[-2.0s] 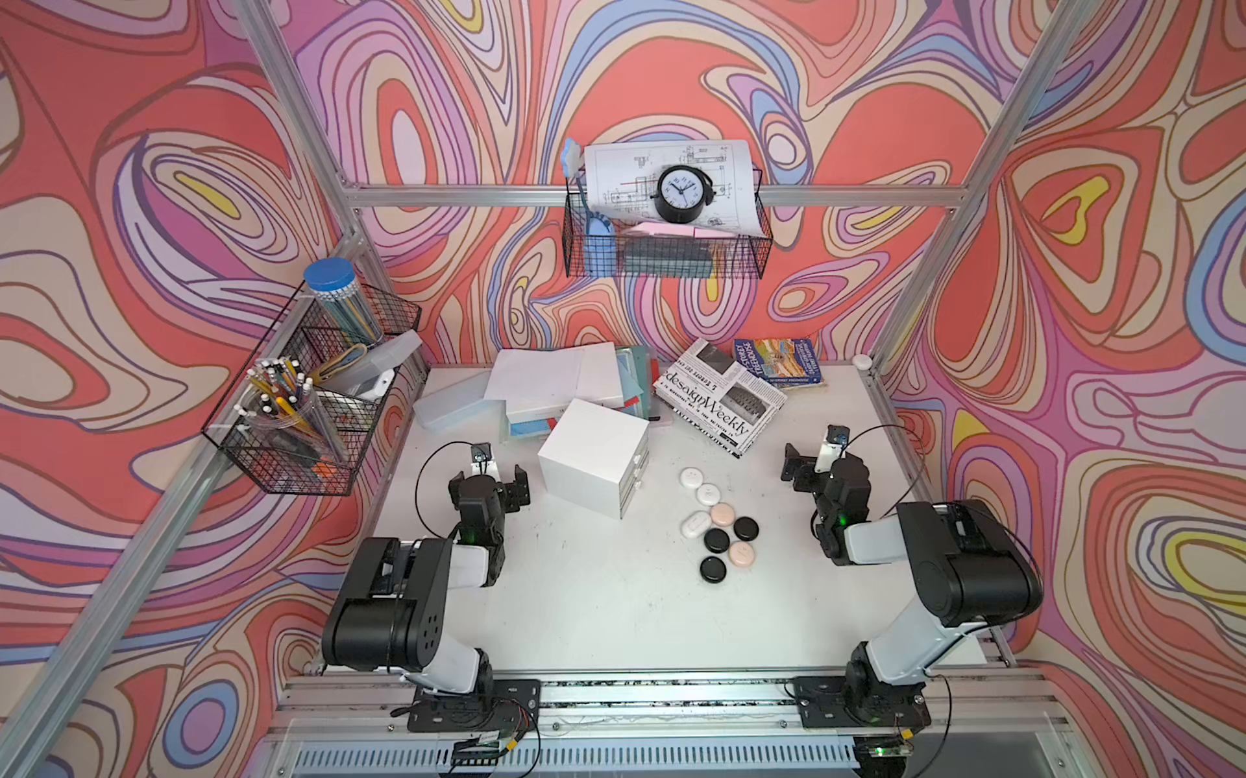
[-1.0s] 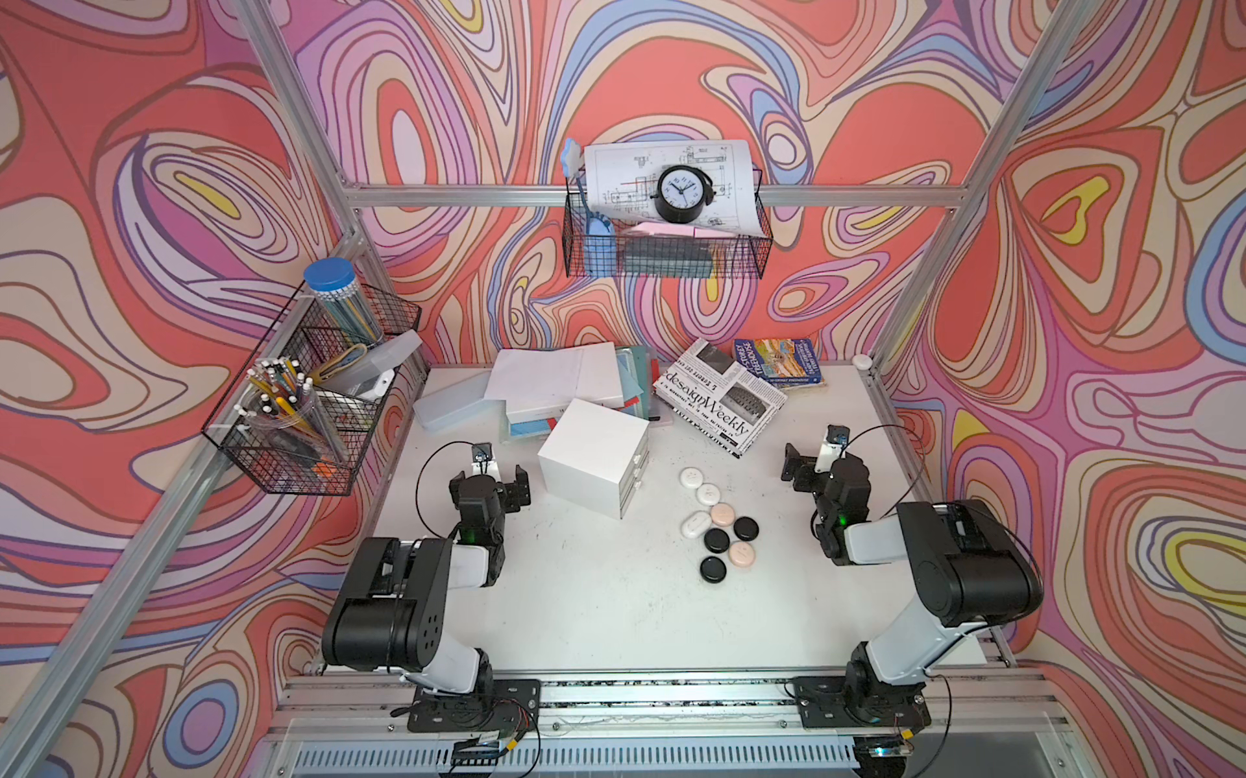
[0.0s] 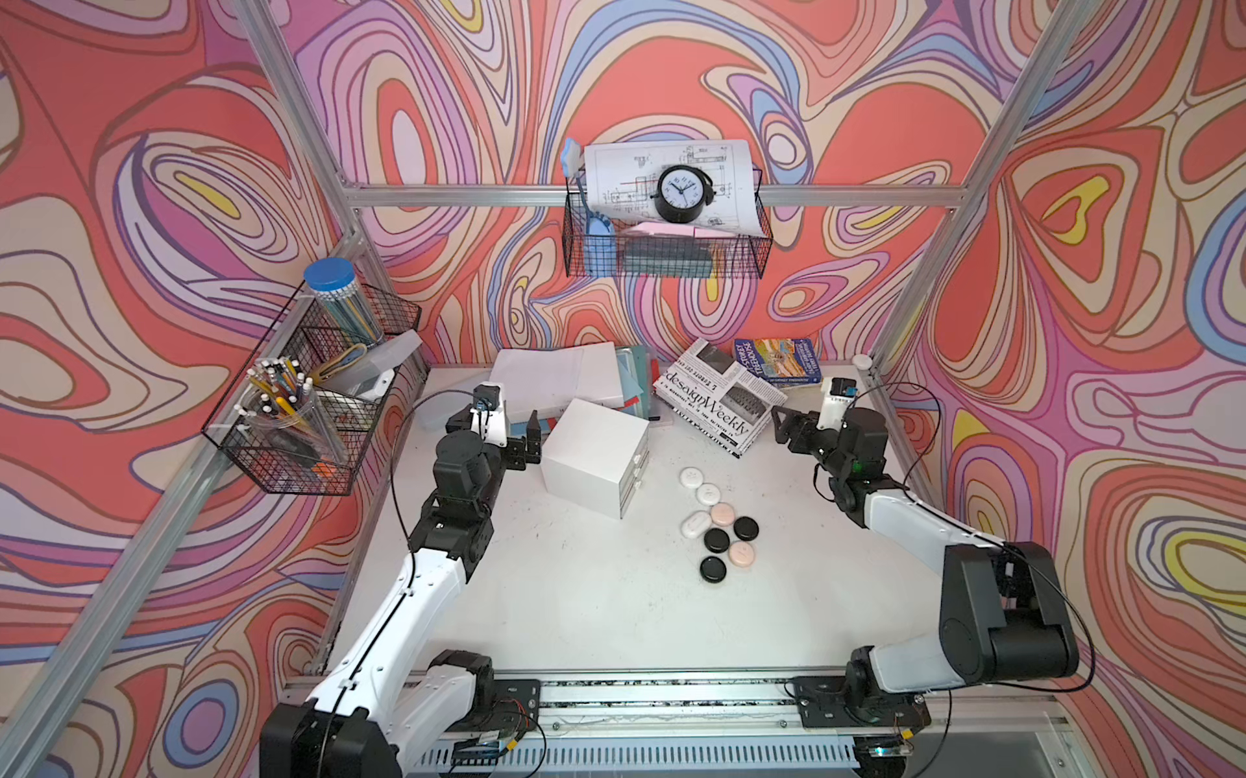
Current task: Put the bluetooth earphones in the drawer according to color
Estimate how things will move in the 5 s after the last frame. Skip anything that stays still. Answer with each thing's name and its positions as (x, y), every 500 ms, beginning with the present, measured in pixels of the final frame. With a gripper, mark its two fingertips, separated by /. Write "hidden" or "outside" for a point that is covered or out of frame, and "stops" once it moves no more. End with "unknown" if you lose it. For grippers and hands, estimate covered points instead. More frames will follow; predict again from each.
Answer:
left gripper: (463, 414)/(535, 412) (547, 456)/(578, 435) (587, 483)/(607, 456) (601, 495)/(625, 470) (607, 502)/(632, 477) (607, 508)/(635, 485) stops
right gripper: (775, 408)/(829, 414) (730, 420)/(763, 438) (689, 430)/(711, 452) (662, 442)/(686, 463) (651, 449)/(674, 470) (645, 451)/(664, 472) (636, 451)/(652, 470) (634, 451)/(650, 469) (632, 452)/(647, 468) (631, 455)/(642, 467) (629, 456)/(636, 464)

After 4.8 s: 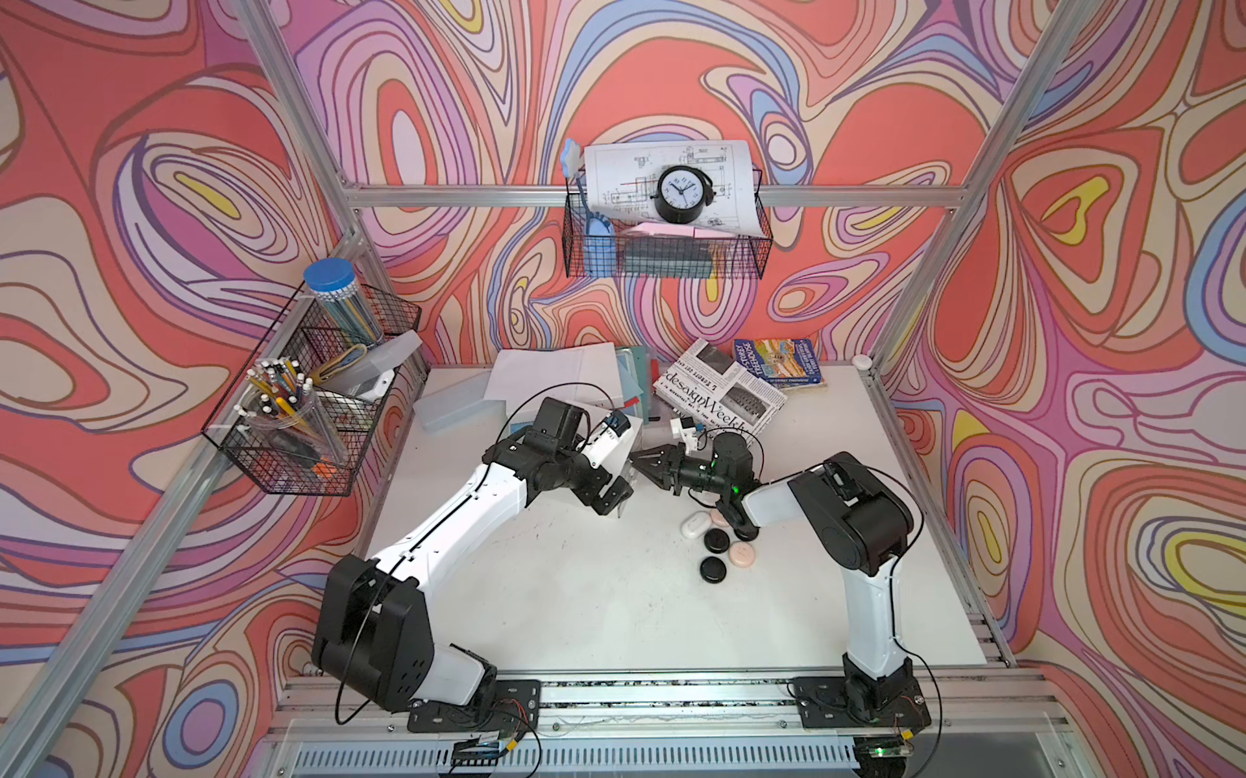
clear plastic drawer: (598, 451) (598, 451) (598, 451) (592, 455) (589, 458) (594, 463) (598, 467) (600, 469) (601, 469) (606, 470) (613, 472)
left gripper: (604, 513)/(633, 488) (604, 513)/(633, 488) (604, 513)/(633, 488) (604, 515)/(632, 489) (602, 514)/(630, 489) (602, 513)/(629, 488) (590, 509)/(618, 484) (585, 503)/(611, 475) stops
right gripper: (629, 455)/(637, 465) (629, 456)/(635, 464) (629, 457)/(635, 463) (622, 463)/(626, 469) (619, 468)/(623, 474) (627, 473)/(631, 478) (632, 475)/(636, 481) (635, 477)/(639, 482) (637, 477)/(641, 482) (642, 477)/(646, 483) (649, 478)/(653, 484)

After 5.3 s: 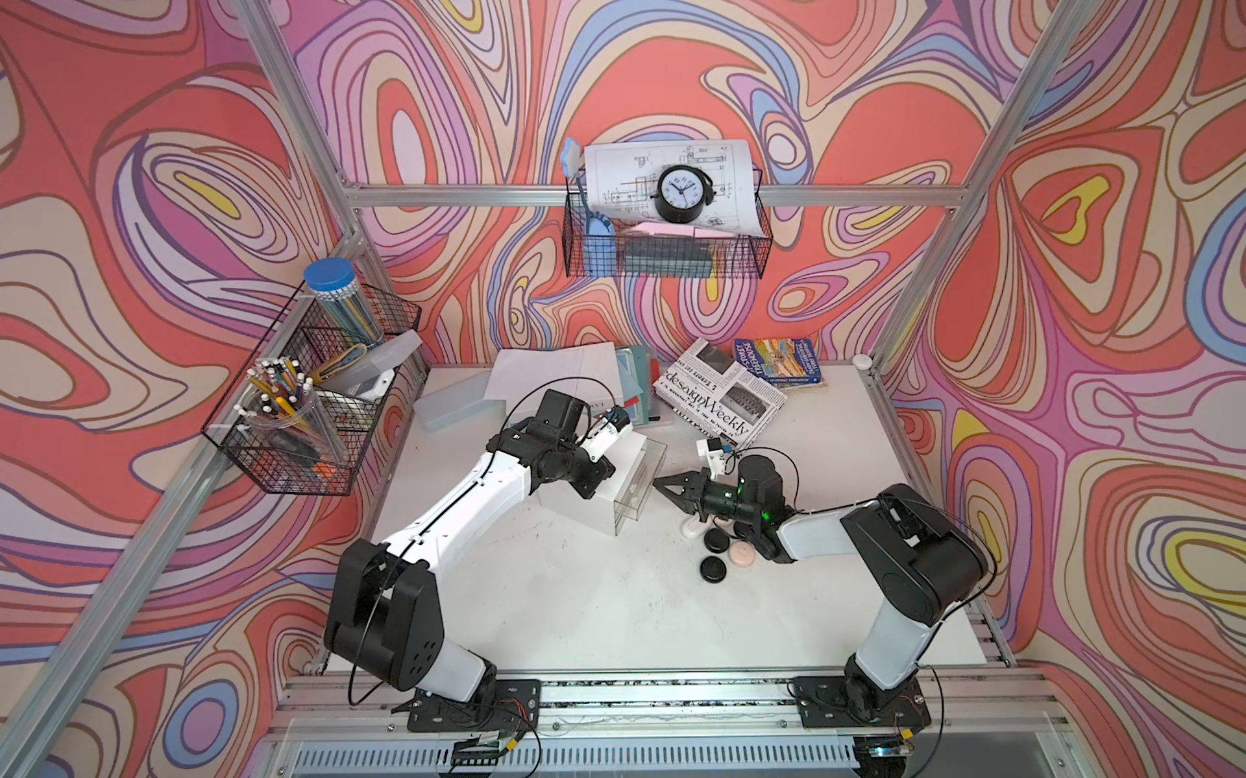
round black earphone case: (746, 527) (746, 527) (746, 527) (746, 527) (746, 527) (746, 527) (746, 527) (746, 527) (746, 527) (746, 527) (729, 505)
left gripper: (588, 498)/(615, 469) (588, 498)/(615, 469) (588, 498)/(615, 469) (588, 498)/(615, 469) (588, 498)/(615, 469) (588, 499)/(615, 470) (598, 511)/(626, 482) (611, 529)/(640, 501) (610, 527)/(639, 500) (609, 527)/(639, 500) (600, 521)/(628, 492)
right gripper: (652, 478)/(656, 484) (657, 481)/(661, 487) (662, 482)/(666, 488) (666, 482)/(669, 490) (669, 482)/(677, 497) (697, 465)/(710, 488) (734, 480)/(731, 506) (738, 504)/(738, 534) (738, 510)/(738, 538) (739, 514)/(738, 537) (724, 494)/(723, 515)

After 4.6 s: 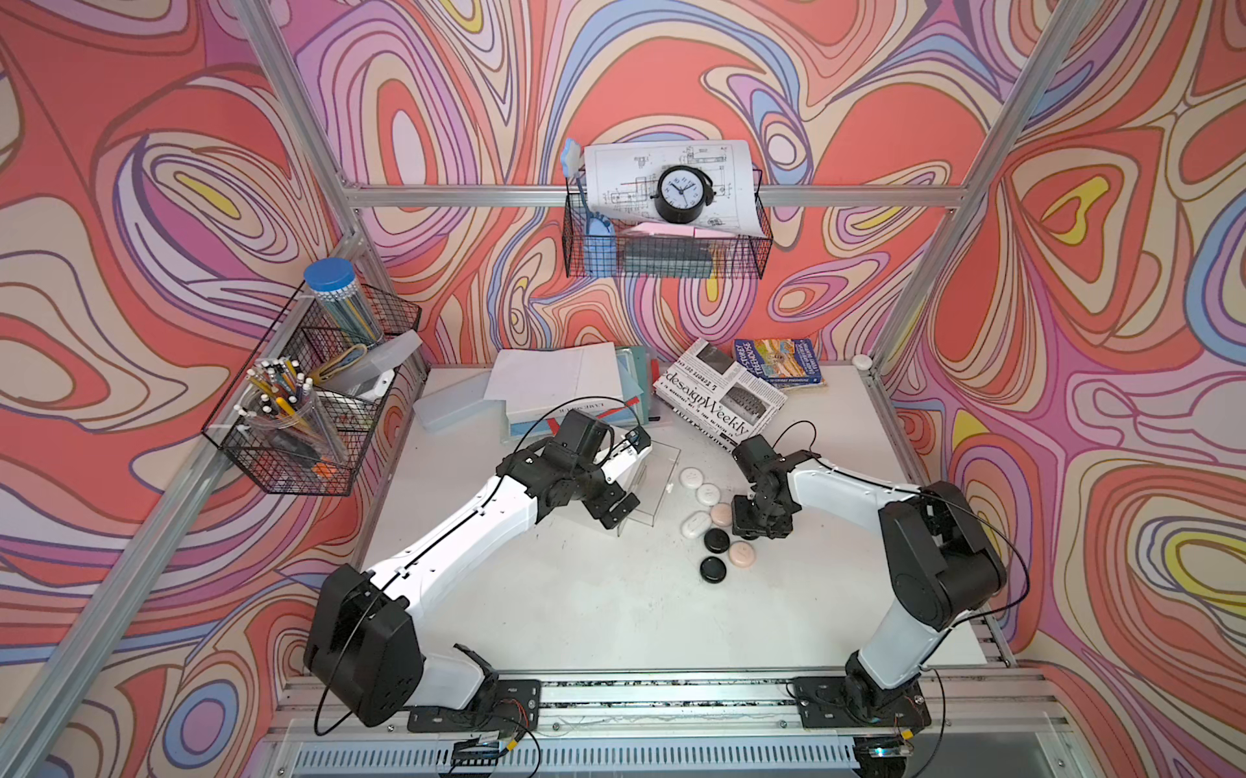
round black earphone case: (746, 527) (723, 497) (701, 467) (681, 451) (664, 455) (648, 460) stops
left gripper: (609, 527)/(639, 500) (597, 518)/(624, 489) (584, 509)/(610, 479) (577, 507)/(603, 476) (578, 514)/(608, 485) (578, 519)/(611, 492) (580, 519)/(613, 491) (593, 531)/(630, 503) (605, 548)/(645, 524) (604, 561)/(647, 540) (604, 566)/(648, 545)
right gripper: (740, 515)/(738, 537) (718, 486)/(718, 508) (696, 457)/(697, 478) (677, 441)/(679, 463) (660, 446)/(662, 467) (644, 450)/(647, 474) (647, 449)/(652, 477) (676, 465)/(684, 494) (700, 496)/(710, 525) (702, 522)/(713, 550) (702, 526)/(714, 552)

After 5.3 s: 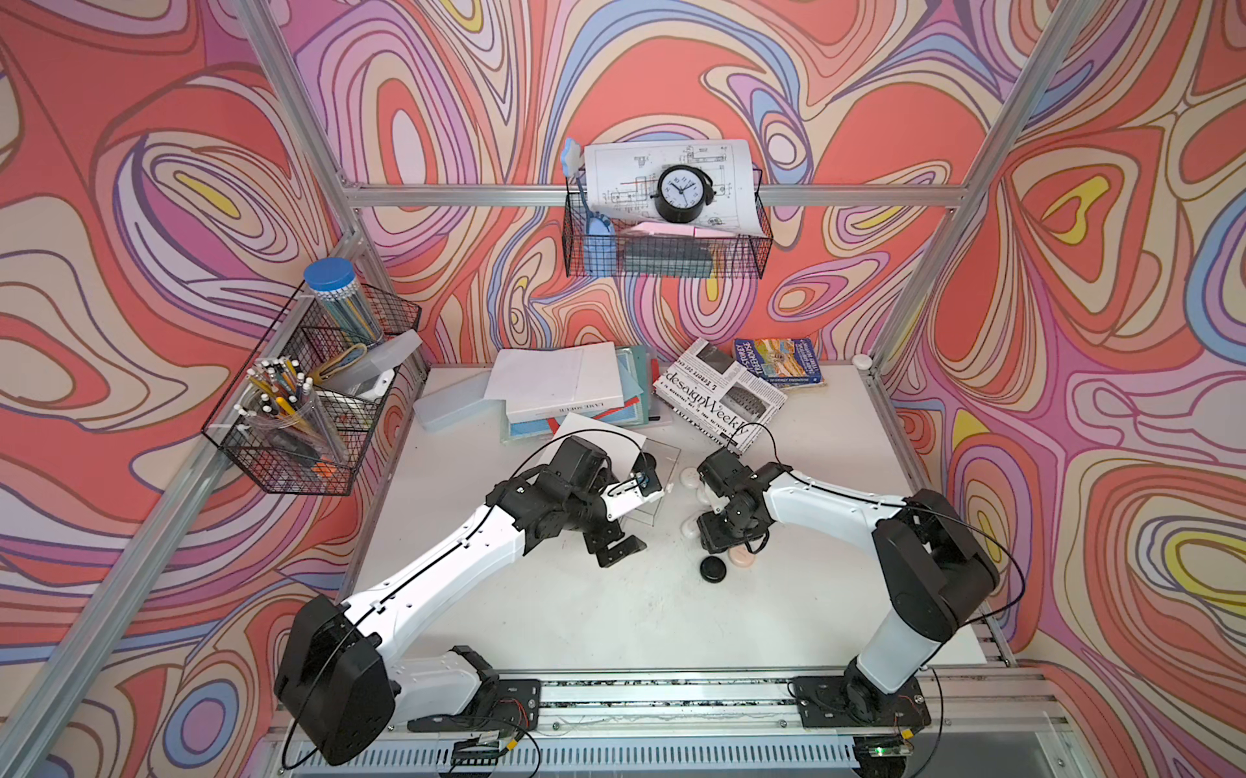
round black earphone case: (716, 539) (716, 539) (716, 531) (706, 485) (676, 463) (648, 477) (647, 484) stops
left gripper: (604, 566)/(646, 545) (604, 566)/(646, 543) (605, 560)/(648, 536) (590, 542)/(631, 513) (576, 536)/(614, 505) (577, 539)/(616, 508) (579, 539)/(618, 511) (580, 539)/(620, 512) (587, 544)/(628, 517) (598, 552)/(641, 527) (596, 560)/(641, 535)
right gripper: (703, 527)/(714, 552) (705, 529)/(714, 550) (706, 519)/(716, 542) (697, 474)/(706, 497) (670, 453)/(678, 475) (640, 467)/(648, 489) (638, 473)/(647, 495) (642, 472)/(653, 499) (662, 489)/(674, 519) (687, 519)/(701, 550) (687, 547)/(701, 578)

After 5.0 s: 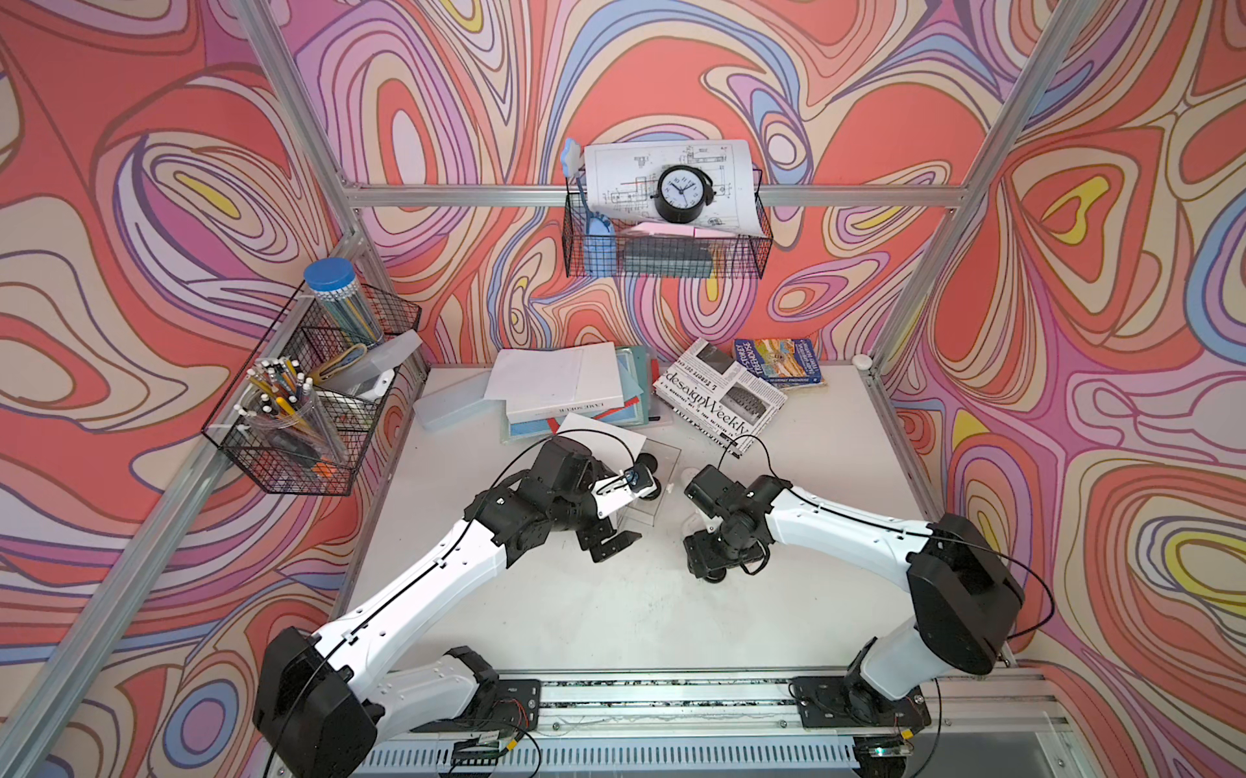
round black earphone case: (713, 570) (713, 570) (713, 570) (713, 570) (713, 566) (703, 517) (670, 469) (649, 478) (637, 487) (627, 494) (625, 494)
left gripper: (596, 560)/(641, 535) (596, 564)/(642, 539) (594, 568)/(641, 545) (594, 570)/(641, 547) (594, 570)/(641, 545) (590, 552)/(635, 521) (576, 535)/(613, 502) stops
right gripper: (687, 547)/(701, 578) (687, 554)/(701, 583) (691, 554)/(705, 583) (693, 556)/(707, 582) (697, 554)/(709, 580) (693, 506)/(703, 531) (662, 457)/(672, 482) (641, 468)/(651, 492) (633, 474)/(644, 498) (635, 476)/(646, 503) (656, 469)/(668, 499)

